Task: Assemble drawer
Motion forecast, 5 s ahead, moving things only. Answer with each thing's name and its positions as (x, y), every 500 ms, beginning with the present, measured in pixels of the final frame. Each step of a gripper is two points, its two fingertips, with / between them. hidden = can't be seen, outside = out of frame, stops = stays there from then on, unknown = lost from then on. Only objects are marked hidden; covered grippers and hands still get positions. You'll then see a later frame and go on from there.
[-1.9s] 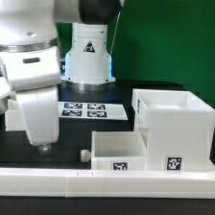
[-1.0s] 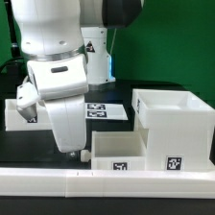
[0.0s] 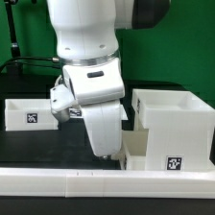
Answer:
white drawer with knob: (150, 157) (161, 157) stops
gripper: (105, 157)/(98, 136) (115, 156)/(106, 135) (101, 152)/(94, 131) (79, 129)/(76, 112) (76, 127)/(74, 110) (75, 127)/(75, 110) (54, 117)/(71, 103) (46, 113)/(74, 102) (56, 106)/(88, 102) (56, 101)/(87, 99) (54, 101)/(85, 99)

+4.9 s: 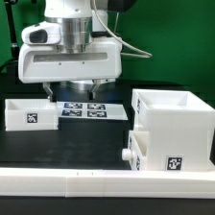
white drawer with knob: (32, 114) (32, 114) (32, 114) (32, 114) (33, 114) (35, 114) (39, 114) (49, 109) (57, 109) (64, 108) (68, 110)
gripper: (55, 101)/(87, 99) (46, 102)/(77, 99) (41, 109)/(70, 107) (43, 116)/(72, 113) (47, 116)/(67, 114) (56, 115)/(58, 115) (57, 115)/(59, 115) (72, 104)/(74, 103) (72, 104)/(73, 104) (64, 100)/(65, 99) (63, 102)/(63, 101)

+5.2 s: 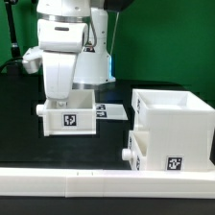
white drawer with knob: (69, 113) (72, 114) (76, 119) (90, 123) (100, 126) (103, 126) (106, 127) (111, 132) (115, 133) stops
gripper: (60, 107)/(60, 106) (58, 112)/(58, 111) (65, 116)/(65, 115) (77, 120)/(77, 119) (82, 121)/(82, 120) (84, 121)/(84, 120) (87, 121)/(87, 120) (93, 126)/(93, 125) (98, 127)/(98, 126) (100, 127)/(100, 126) (99, 127)/(99, 126)

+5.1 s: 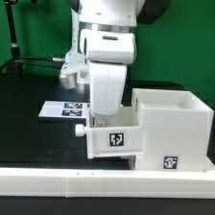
white drawer with knob: (159, 156) (158, 155) (157, 155) (157, 155) (157, 155) (157, 155) (153, 154) stops
white drawer housing: (171, 131) (169, 131) (168, 131) (168, 131) (168, 131) (168, 131) (165, 130) stops
gripper: (99, 126)/(99, 125) (99, 126)/(98, 125) (102, 126)/(102, 125) (103, 126)/(103, 125) (103, 125)/(103, 124) (104, 126)/(105, 120) (93, 109)/(95, 97) (62, 96)/(65, 84) (45, 116)/(45, 100) (34, 129)/(34, 111) (46, 130)/(44, 112)

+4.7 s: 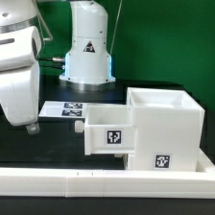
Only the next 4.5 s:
white drawer with knob: (153, 154) (153, 154) (159, 156) (161, 157) stops
white drawer with knob: (113, 129) (113, 129) (122, 130) (126, 131) (126, 131) (126, 131) (130, 131) (153, 131) (157, 131) (156, 131)
white drawer housing: (164, 130) (164, 130) (171, 131) (173, 132) stops
gripper: (34, 130)/(35, 111) (54, 129)/(52, 111) (81, 132)/(80, 113) (80, 133)/(81, 114) (79, 132)/(76, 114) (79, 134)/(73, 115) (90, 133)/(84, 114) (120, 136)/(111, 116) (104, 135)/(97, 115) (107, 133)/(100, 114)

